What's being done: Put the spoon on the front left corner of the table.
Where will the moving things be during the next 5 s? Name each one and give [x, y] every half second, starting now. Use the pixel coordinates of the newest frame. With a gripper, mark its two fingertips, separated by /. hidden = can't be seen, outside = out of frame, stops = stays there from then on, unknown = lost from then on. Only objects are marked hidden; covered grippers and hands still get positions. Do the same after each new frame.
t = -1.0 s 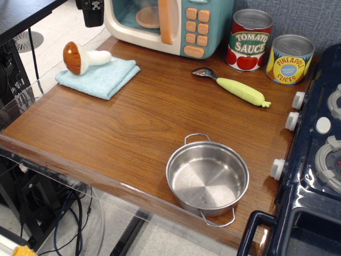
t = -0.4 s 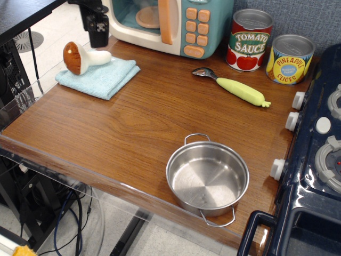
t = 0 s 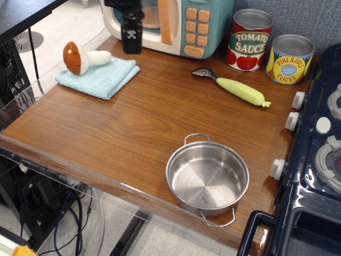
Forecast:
spoon with yellow-green handle: [233, 87] [233, 87] [233, 87] [233, 87] [233, 88] [231, 88] [226, 83] [184, 57] [104, 83] [72, 121] [71, 147]
black robot gripper: [132, 53]/[140, 26] [162, 64]/[177, 42] [203, 81]/[224, 63] [218, 96]/[240, 79] [226, 101]/[245, 87] [230, 97]/[240, 88] [224, 91]/[235, 81] [180, 66]/[191, 56] [100, 93]/[113, 81] [69, 133]/[84, 119] [69, 160]/[85, 146]

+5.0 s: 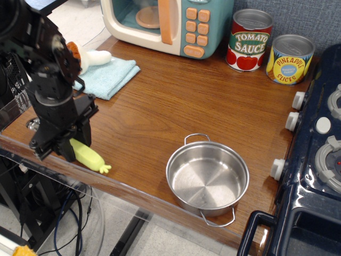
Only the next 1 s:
black robot gripper: [69, 160]/[85, 146] [71, 160]/[89, 145] [69, 162]/[95, 137]

